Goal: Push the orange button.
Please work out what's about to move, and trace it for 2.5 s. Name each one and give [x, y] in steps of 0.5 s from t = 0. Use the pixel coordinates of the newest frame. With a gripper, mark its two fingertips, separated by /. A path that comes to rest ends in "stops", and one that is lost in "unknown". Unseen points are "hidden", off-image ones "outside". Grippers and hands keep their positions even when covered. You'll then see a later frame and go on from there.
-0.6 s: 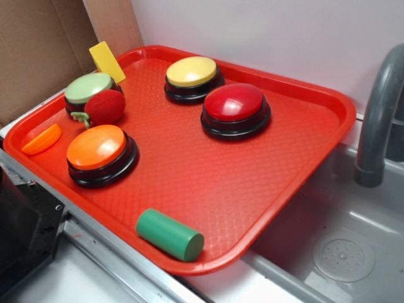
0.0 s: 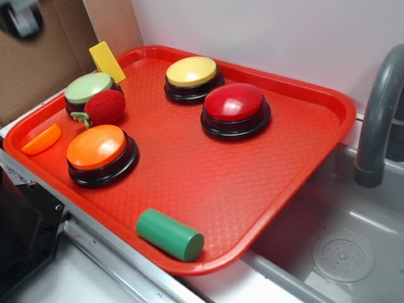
robot's right gripper: [6, 20]/[33, 34] [72, 121]/[88, 148] [106, 132]/[122, 156] [83, 101]/[98, 127] [66, 63]/[84, 87] [46, 53]/[65, 73]

